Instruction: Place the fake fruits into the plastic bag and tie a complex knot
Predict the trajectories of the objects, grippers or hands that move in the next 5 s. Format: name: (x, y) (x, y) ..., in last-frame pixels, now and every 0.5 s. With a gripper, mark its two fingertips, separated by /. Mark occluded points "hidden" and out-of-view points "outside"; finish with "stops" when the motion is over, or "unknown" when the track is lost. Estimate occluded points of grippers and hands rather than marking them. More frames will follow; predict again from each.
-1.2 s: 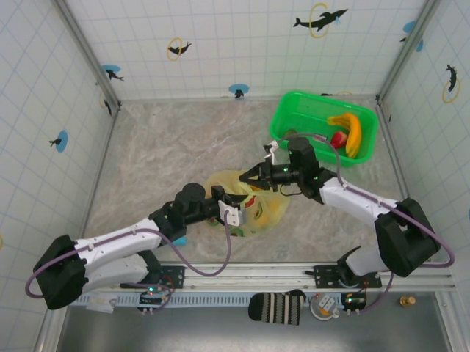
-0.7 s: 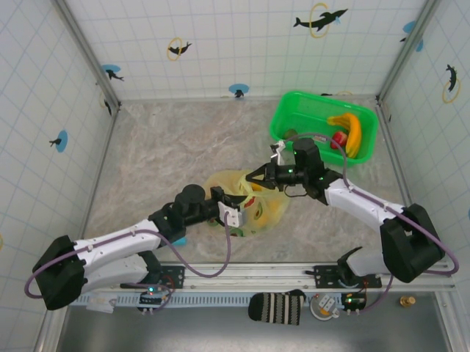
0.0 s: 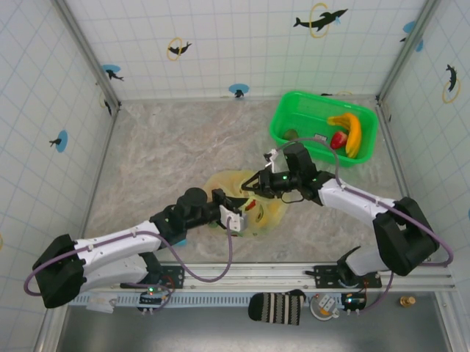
yellow plastic bag with fruits: (247, 203) (247, 203) (245, 202) (245, 202) (245, 202) (245, 202) (245, 202) (245, 199) (244, 197) (241, 193) (239, 193)
robot's left gripper: (247, 200)/(247, 200) (248, 200)/(248, 200) (242, 193)/(245, 207) (229, 189)/(232, 192) (224, 199)/(234, 205) (219, 204)/(230, 208) (231, 205)/(237, 207) (231, 208)/(231, 208) (220, 217)/(220, 217) (212, 220)/(212, 220) (207, 224)/(207, 224)
robot's right gripper: (242, 186)/(247, 190) (249, 183)/(249, 183) (252, 177)/(252, 177) (250, 176)/(250, 176) (246, 176)/(246, 176) (245, 177)/(245, 177) (243, 178)/(243, 178) (249, 169)/(249, 169) (259, 158)/(259, 158) (262, 147)/(262, 147) (263, 152)/(263, 152)

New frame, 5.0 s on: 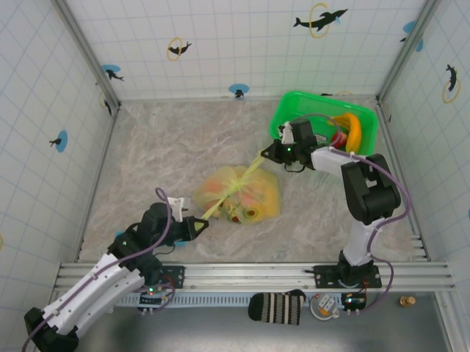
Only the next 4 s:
robot's left gripper: (207, 224)/(207, 224) (209, 224)/(209, 224) (210, 213)/(223, 213) (177, 180)/(202, 183) (155, 167)/(184, 170) (130, 194)/(155, 188) (139, 184)/(163, 180) stops
robot's right gripper: (263, 152)/(263, 152) (262, 145)/(262, 145) (259, 128)/(266, 131) (281, 131)/(306, 126) (307, 163)/(337, 158) (327, 181)/(354, 184) (325, 176)/(351, 179) (325, 180)/(351, 183) (325, 180)/(351, 183)

